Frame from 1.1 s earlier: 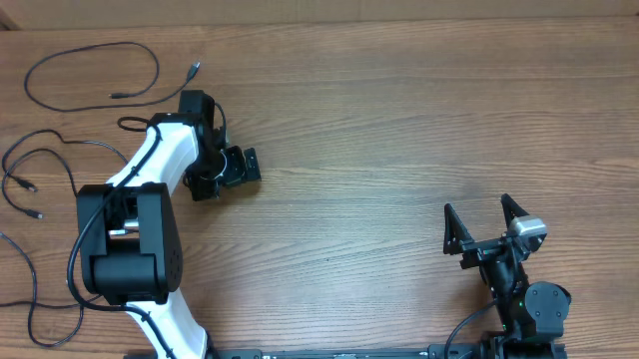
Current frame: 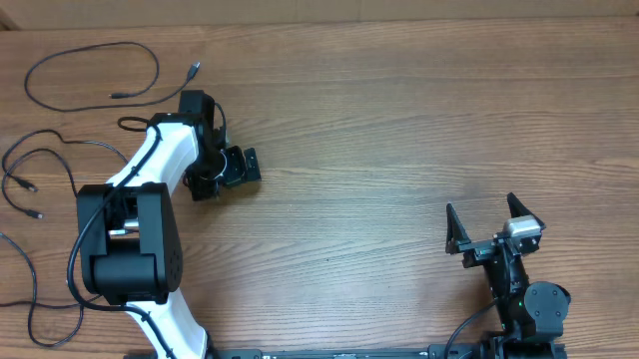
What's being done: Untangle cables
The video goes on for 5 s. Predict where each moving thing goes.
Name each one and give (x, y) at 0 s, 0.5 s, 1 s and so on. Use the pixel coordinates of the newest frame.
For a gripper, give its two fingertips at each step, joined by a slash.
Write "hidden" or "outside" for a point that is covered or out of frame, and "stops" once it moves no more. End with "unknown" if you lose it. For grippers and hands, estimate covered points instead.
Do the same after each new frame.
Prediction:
robot's left gripper: (219, 193)/(259, 178) (219, 193)/(259, 178) (220, 174)/(259, 160) (184, 120)/(237, 121) (172, 179)/(231, 188) (175, 190)/(234, 200) (173, 200)/(229, 204) (157, 213)/(211, 207) stops

